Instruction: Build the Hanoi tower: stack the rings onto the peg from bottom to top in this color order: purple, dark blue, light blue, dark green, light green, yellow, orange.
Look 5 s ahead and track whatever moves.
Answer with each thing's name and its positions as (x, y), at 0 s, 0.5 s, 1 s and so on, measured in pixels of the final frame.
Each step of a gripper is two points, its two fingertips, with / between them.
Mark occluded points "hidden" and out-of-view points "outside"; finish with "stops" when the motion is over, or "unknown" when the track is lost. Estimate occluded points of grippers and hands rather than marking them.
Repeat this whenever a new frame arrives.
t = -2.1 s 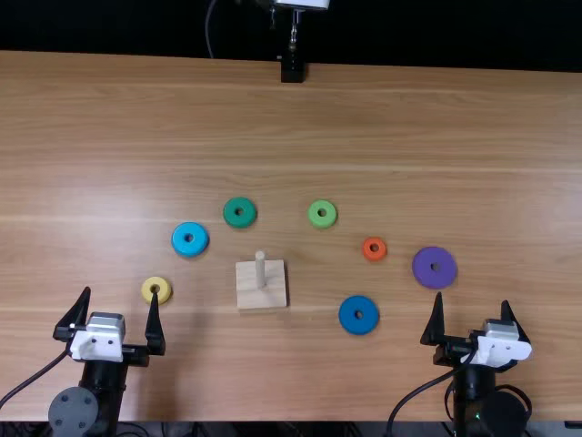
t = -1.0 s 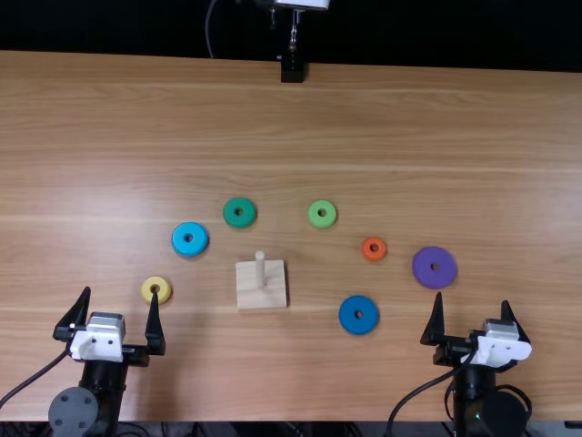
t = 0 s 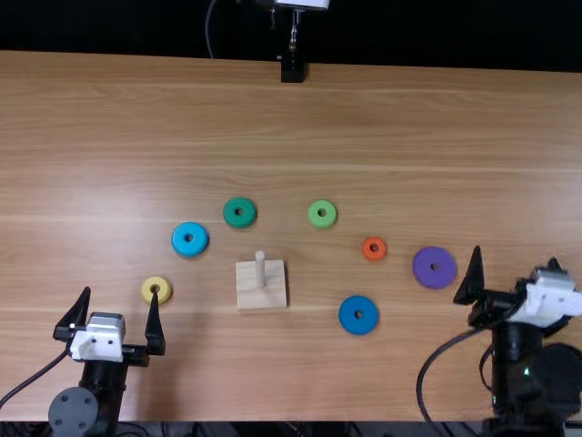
purple ring: (435, 267) (435, 267) (435, 267) (435, 267) (435, 267) (434, 268) (439, 268) (455, 266) (460, 260) (457, 261) (454, 261)
robot's right gripper: (478, 247)/(551, 257) (449, 217)/(511, 221) (417, 236)/(470, 240) (407, 248)/(457, 252) (405, 252)/(455, 255) (410, 254)/(451, 255) (420, 254)/(457, 254) (431, 259)/(444, 259) (431, 260)/(466, 260) (449, 239)/(497, 241) (444, 240)/(496, 243)

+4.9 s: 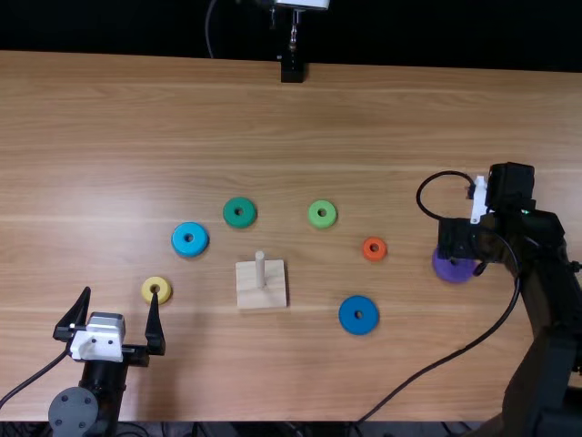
purple ring: (455, 261) (452, 260) (452, 260) (452, 260) hidden hidden hidden (305, 235) (262, 238) (255, 244) (257, 251)
robot's right gripper: (445, 239)/(497, 242) (436, 242)/(488, 247) (428, 250)/(479, 256) (428, 254)/(472, 260) (426, 254)/(469, 259) (395, 251)/(440, 242) (336, 253)/(379, 227) (284, 251)/(324, 216) (240, 255)/(278, 219) (230, 263)/(268, 226) (232, 268)/(269, 231)

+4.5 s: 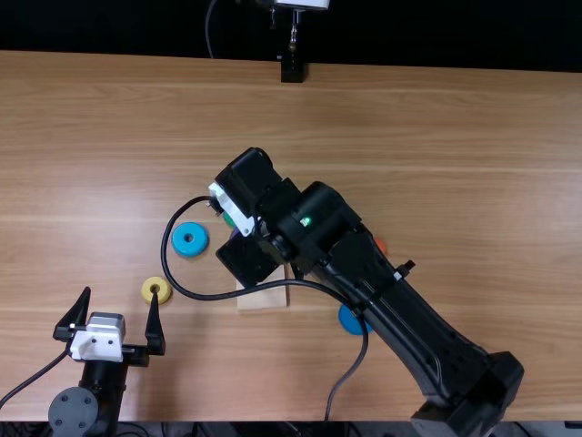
purple ring: (255, 245) (257, 252) (260, 259) (260, 282) stops
robot's right gripper: (230, 264)/(268, 227) (232, 268)/(269, 231) (233, 270)/(271, 234) (229, 270)/(273, 230) (263, 198)/(316, 168) (314, 228)/(365, 207) (329, 292)/(377, 272) (332, 314)/(379, 292) (329, 318)/(376, 293) (332, 322)/(377, 297) (343, 329)/(375, 312)

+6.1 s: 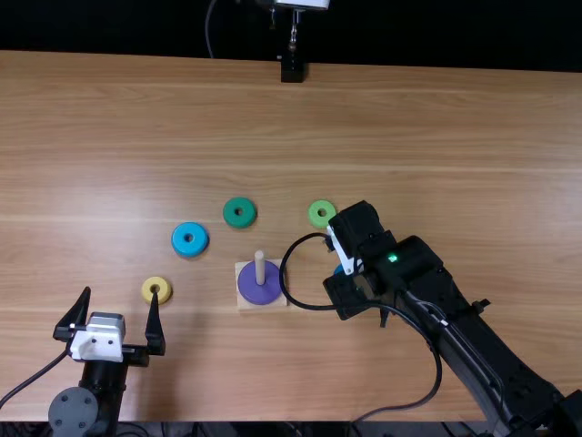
dark blue ring: (355, 279) (319, 260) (285, 248) (264, 247) (258, 248) (255, 252) (257, 269) (258, 279) stops
robot's right gripper: (336, 297)/(371, 278) (308, 273)/(345, 248) (267, 270)/(302, 240) (248, 270)/(281, 239) (246, 269)/(279, 238) (240, 276)/(272, 244) (237, 278)/(275, 240) (252, 195)/(306, 161) (420, 165)/(498, 164) (459, 265)/(528, 274) (443, 292)/(505, 301)

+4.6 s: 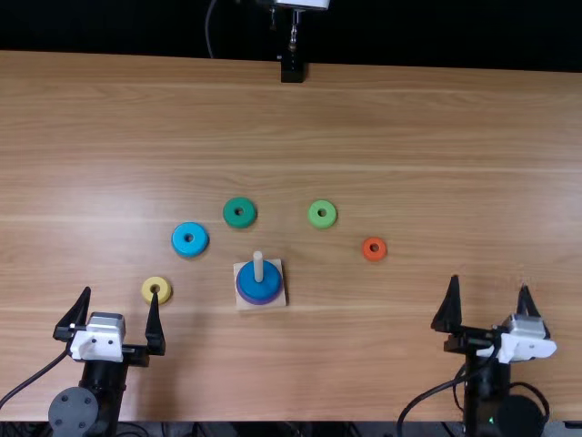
robot's left gripper: (92, 287)/(156, 293) (92, 287)/(156, 293) (92, 287)/(156, 293) (92, 287)/(155, 293) (77, 263)/(145, 268) (114, 220)/(181, 235) (97, 218)/(167, 236) (98, 234)/(166, 252) (127, 205)/(186, 230) (144, 211)/(200, 226) (155, 218)/(207, 231)
robot's right gripper: (457, 274)/(523, 284) (442, 293)/(504, 301) stops

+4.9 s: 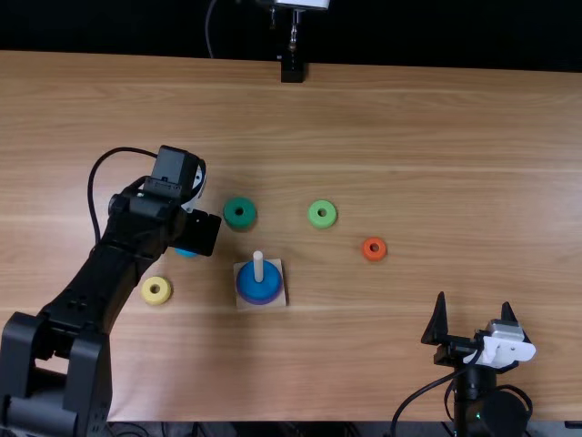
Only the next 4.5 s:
robot's left gripper: (152, 221)/(205, 234) (156, 222)/(207, 235) (159, 232)/(208, 246) (168, 238)/(199, 248) (165, 243)/(201, 254) (163, 239)/(209, 251) (163, 235)/(213, 248) (164, 232)/(214, 245) (172, 234)/(206, 242) (161, 237)/(197, 246)

